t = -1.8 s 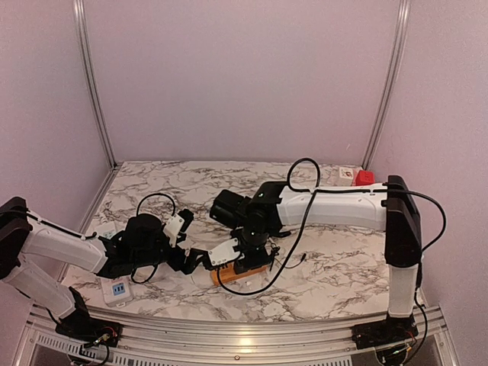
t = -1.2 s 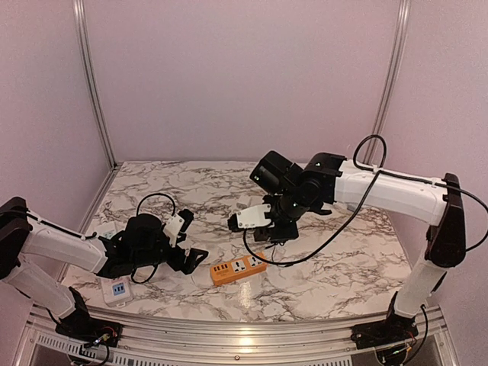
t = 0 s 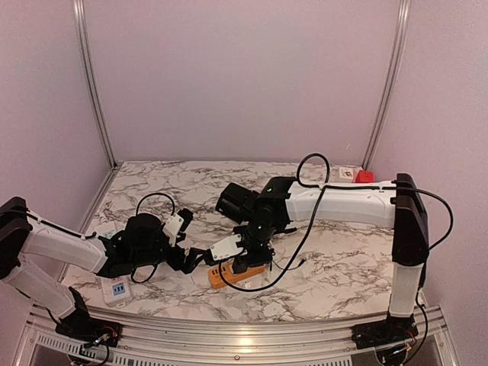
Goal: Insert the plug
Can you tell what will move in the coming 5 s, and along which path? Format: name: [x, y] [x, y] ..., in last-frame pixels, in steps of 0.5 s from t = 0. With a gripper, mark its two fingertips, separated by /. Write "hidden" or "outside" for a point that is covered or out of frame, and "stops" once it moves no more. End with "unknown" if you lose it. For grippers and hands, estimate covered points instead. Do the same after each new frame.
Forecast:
robot's right gripper: [243, 267]/[241, 261] [243, 268]/[241, 262] [240, 268]/[238, 263] [240, 268]/[237, 259] [240, 266]/[234, 252] [241, 258]/[236, 240] [250, 232]/[250, 215] [289, 187]/[300, 175] [317, 173]/[330, 168] [313, 187]/[326, 184] [313, 193]/[325, 191]

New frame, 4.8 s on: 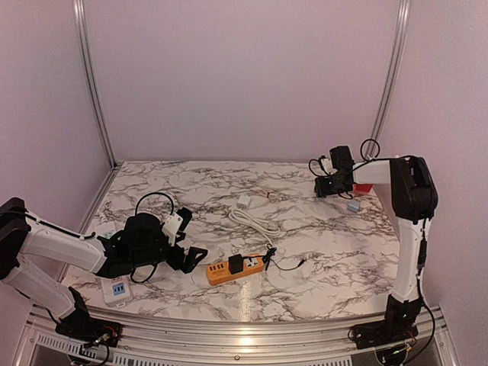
green plug adapter: [320, 191] [315, 193] [289, 195] [256, 197] stops
light blue charger: [353, 206] [353, 206] [353, 206] hidden hidden [353, 206] [353, 206] [353, 206] [350, 206] [333, 205] [335, 208]
white charger: [244, 202] [244, 202] [244, 202] [235, 204] [230, 206] stops
robot's right gripper: [315, 190]/[327, 189] [310, 193]/[319, 192] [285, 195]/[293, 192] [250, 199]/[257, 195] [251, 200]/[261, 195] [303, 180]/[316, 178] [354, 196]/[367, 198] [352, 201]/[364, 205] [346, 198]/[357, 201] [326, 200]/[337, 201] [329, 205]/[337, 205]

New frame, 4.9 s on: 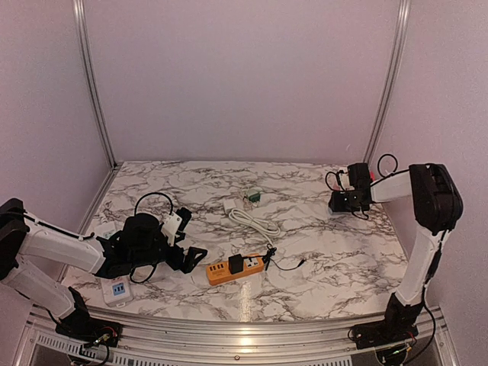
black power adapter: [236, 264] [236, 264] [236, 264] [236, 264] [236, 264] [236, 264] [236, 264] [236, 264] [235, 265] [240, 265] [272, 254]
orange power strip: [236, 269] [236, 269] [236, 269] [236, 269] [236, 269] [236, 269] [236, 269] [236, 269] [236, 270] [241, 269] [271, 259]
light blue charger: [335, 208] hidden hidden hidden [263, 207] hidden hidden hidden hidden [263, 207] [263, 207]
coiled white power cord: [255, 223] [255, 223] [255, 223] [255, 223] [255, 223] [255, 223] [255, 223] [255, 223] [265, 224] [301, 226] [339, 231]
robot's right gripper: [329, 205]/[337, 205] [303, 202]/[311, 200] [262, 202]/[269, 200] [256, 205]/[266, 201] [247, 199]/[257, 192] [243, 218]/[251, 211] [244, 226]/[252, 219] [245, 227]/[252, 220] [253, 229]/[257, 225] [296, 221]/[301, 219] [343, 223]/[349, 225]

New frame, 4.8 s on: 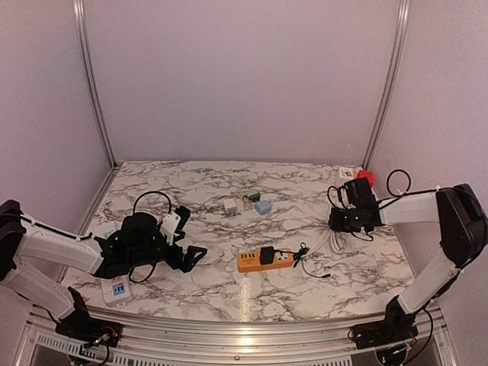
black power adapter: [267, 255] [284, 251] stops
orange power strip: [265, 260] [281, 255] stops
coiled white power cord: [335, 230] [349, 234] [348, 234] [348, 234] [350, 237] [356, 243] stops
robot's right gripper: [330, 222]/[335, 223] [351, 228]/[360, 233] [356, 201]/[364, 205] [336, 206]/[344, 209] [337, 218]/[345, 220] [350, 230]/[359, 234] [334, 212]/[343, 211] [285, 221]/[290, 208] [271, 254]/[270, 224] [271, 264]/[268, 237] [274, 264]/[272, 239]

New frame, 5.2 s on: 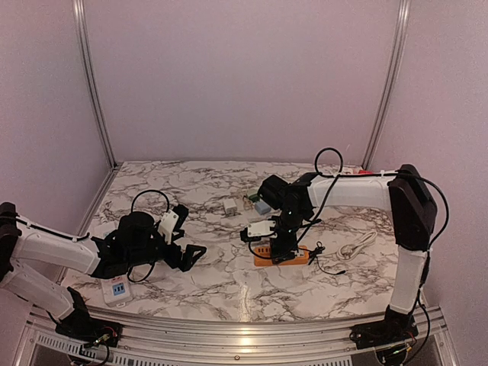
black power adapter: [284, 251] [284, 251] [285, 249] [291, 240] [312, 218] [330, 202] [331, 197] [328, 194] stops
orange power strip: [281, 255] [281, 255] [283, 254] [290, 245] [312, 224] [332, 208] [332, 204] [329, 201] stops
coiled white power cord: [357, 245] [357, 245] [358, 244] [365, 243] [382, 242] [390, 244] [388, 242] [385, 239] stops
robot's right gripper: [274, 263]/[272, 241] [273, 263]/[272, 244] [273, 260]/[272, 249] [282, 249]/[283, 238] [302, 223]/[306, 214] [323, 208]/[328, 200] [322, 199]/[329, 191] [317, 200]/[325, 191] [321, 184]/[335, 172] [351, 208]/[369, 197] [352, 232]/[364, 226]

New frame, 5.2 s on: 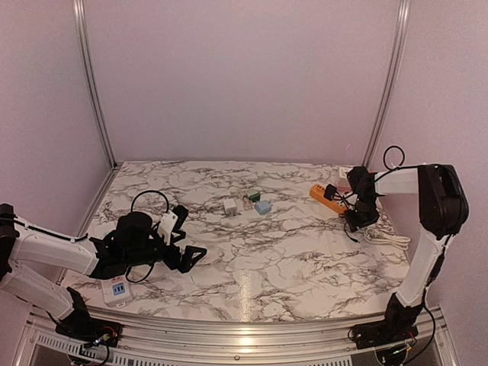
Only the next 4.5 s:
black power adapter: [330, 192] [327, 187] [322, 179] stops
orange power strip: [329, 200] [326, 195] [322, 187] stops
coiled white power cord: [386, 239] [382, 234] [373, 226] [370, 223] stops
robot's left gripper: [186, 235]/[206, 251] [185, 235]/[206, 251] [186, 237]/[206, 254] [186, 237]/[206, 254] [185, 237]/[205, 253] [153, 216]/[182, 222] [108, 224]/[137, 212] [96, 244]/[123, 231] [91, 256]/[116, 242] [97, 259]/[123, 247]
robot's right gripper: [352, 230]/[364, 225] [344, 216]/[355, 212] [331, 207]/[341, 203] [328, 195]/[342, 190] [321, 164]/[349, 152] [328, 154]/[359, 144] [318, 167]/[348, 157] [314, 169]/[344, 159] stops

